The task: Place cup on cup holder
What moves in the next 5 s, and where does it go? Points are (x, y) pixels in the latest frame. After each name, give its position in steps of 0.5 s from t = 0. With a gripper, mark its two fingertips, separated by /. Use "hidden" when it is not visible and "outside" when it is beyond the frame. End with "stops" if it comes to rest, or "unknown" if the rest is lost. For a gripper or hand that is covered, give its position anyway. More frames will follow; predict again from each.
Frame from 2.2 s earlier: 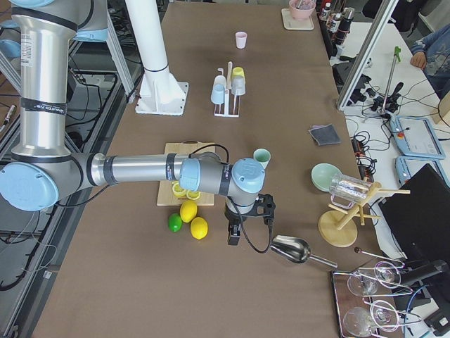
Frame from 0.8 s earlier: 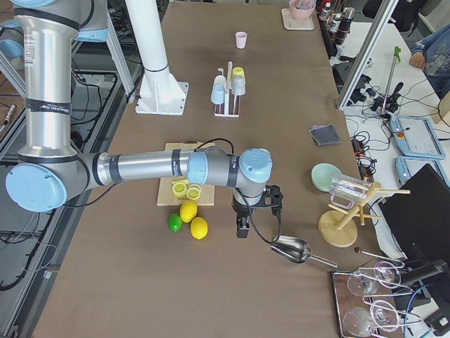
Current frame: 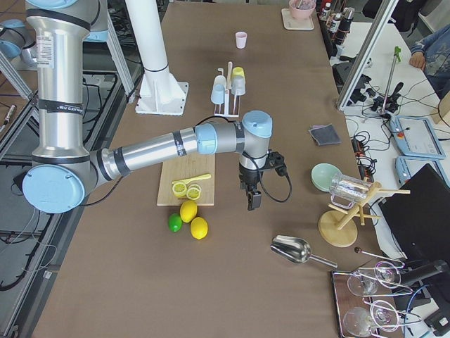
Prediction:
robot's left gripper: outside/(246, 4) outside/(246, 4) outside/(246, 4) outside/(246, 4) outside/(245, 4) outside/(245, 4) outside/(246, 4) outside/(250, 4) outside/(259, 7) (264, 4)/(262, 12) (262, 12)/(260, 20)
robot's right gripper: (242, 185)/(251, 203) (242, 172)/(252, 188) (245, 153)/(258, 164) (244, 143)/(258, 153) (245, 136)/(260, 144) (245, 134)/(261, 142) (245, 132)/(260, 139) (247, 129)/(263, 134) (252, 132)/(270, 136) (254, 139)/(273, 142) (255, 145)/(274, 147)

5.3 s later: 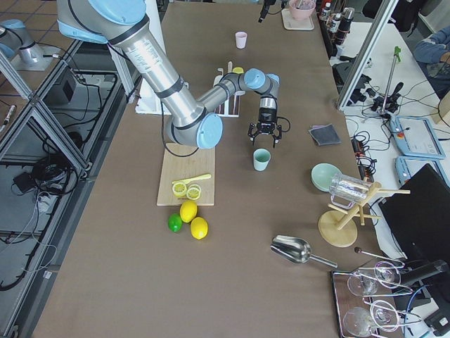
robot's left gripper: (260, 17)/(258, 24) (255, 30)/(252, 37) (255, 35)/(250, 41) (250, 39)/(245, 45) (247, 42)/(241, 48) (244, 42)/(239, 48) (244, 41)/(238, 47) (242, 42)/(236, 47) stops
robot's right gripper: (254, 147)/(272, 149) (254, 151)/(272, 152) (252, 154)/(271, 156) (252, 158)/(270, 160) (251, 162)/(269, 164) (250, 167)/(269, 169) (250, 171)/(268, 172) (252, 172)/(266, 173) (256, 170)/(270, 171) (261, 164)/(276, 165) (262, 163)/(277, 164)

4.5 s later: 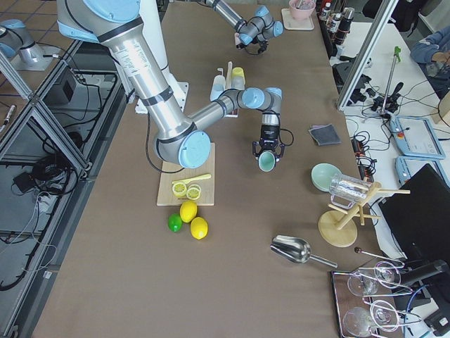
mint green cup: (267, 160) (268, 159) (268, 156) (267, 152) (266, 146) (265, 140) (263, 125) (260, 109) (256, 97) (252, 84) (247, 75)
pink cup: (240, 40) (240, 41) (240, 41) (240, 40) (243, 33) (249, 21) (251, 14) (254, 10) (260, 14) (267, 18) (272, 21)
robot's left gripper: (241, 42)/(235, 48) (241, 43)/(235, 49) (240, 43)/(235, 48) (239, 43)/(235, 48) (242, 39)/(238, 43) (249, 25)/(245, 29) (251, 14)/(248, 19) (253, 13)/(249, 18) (262, 17)/(257, 22) (271, 22)/(266, 28) (278, 25)/(274, 30)
robot's right gripper: (261, 164)/(275, 165) (262, 163)/(277, 164) (258, 160)/(272, 162) (257, 153)/(272, 154) (258, 157)/(272, 157) (256, 144)/(270, 144) (255, 123)/(269, 124) (256, 106)/(269, 108) (254, 84)/(267, 88) (251, 73)/(263, 79) (241, 65)/(251, 73)

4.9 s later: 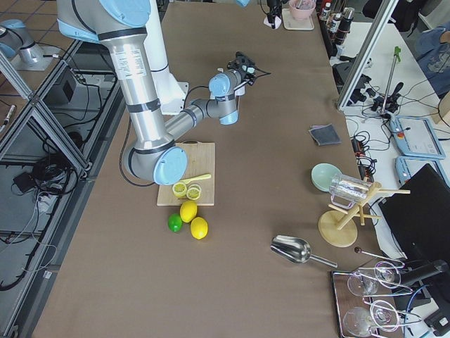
mint green cup: (248, 75) (243, 77) (242, 80) (242, 82) (243, 84) (241, 86) (240, 88) (239, 91) stops
pink cup: (272, 21) (272, 22) (264, 27) (253, 34) (241, 40) (229, 48) (220, 55) (219, 58) (218, 61) (220, 61) hidden
robot's left gripper: (277, 24)/(273, 30) (279, 26)/(275, 29) (276, 28)/(269, 30) (267, 34)/(259, 35) (250, 41)/(240, 41) (237, 49)/(226, 51) (228, 55)/(217, 58) (226, 62)/(215, 65) (226, 62)/(215, 66) (228, 61)/(218, 65) (230, 61)/(220, 64)
robot's right gripper: (244, 66)/(254, 73) (237, 69)/(247, 77) (241, 73)/(250, 81) (242, 74)/(252, 81) (241, 76)/(250, 83) (239, 77)/(249, 84) (239, 76)/(248, 84) (238, 76)/(248, 83) (235, 75)/(248, 85) (235, 75)/(248, 85) (239, 69)/(252, 79)

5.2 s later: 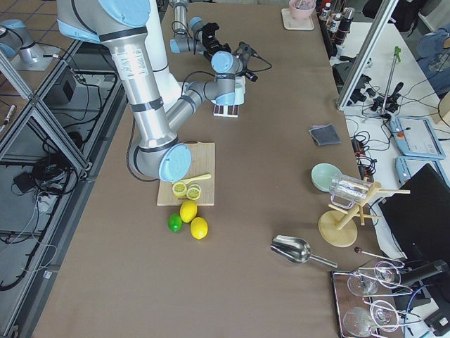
robot's left gripper: (230, 61)/(220, 66) (230, 64)/(220, 69) (230, 66)/(220, 70) (230, 67)/(220, 71) (231, 63)/(217, 69) (236, 58)/(222, 65) (249, 52)/(235, 60) (268, 46)/(256, 54) (274, 48)/(263, 57) (274, 43)/(265, 51) (270, 34)/(264, 42)
robot's right gripper: (241, 66)/(254, 77) (245, 85)/(258, 97) (262, 129)/(271, 147) (257, 182)/(255, 204) (237, 232)/(232, 256) (242, 227)/(239, 252) (256, 219)/(254, 244) stops

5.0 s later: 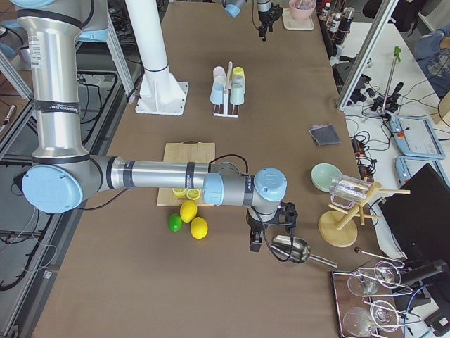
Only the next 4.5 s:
robot's left gripper: (270, 33)/(263, 42) (268, 24)/(264, 33) (263, 12)/(261, 20) (249, 4)/(249, 10) (246, 1)/(244, 6) outside/(245, 4) outside/(243, 1) outside stops

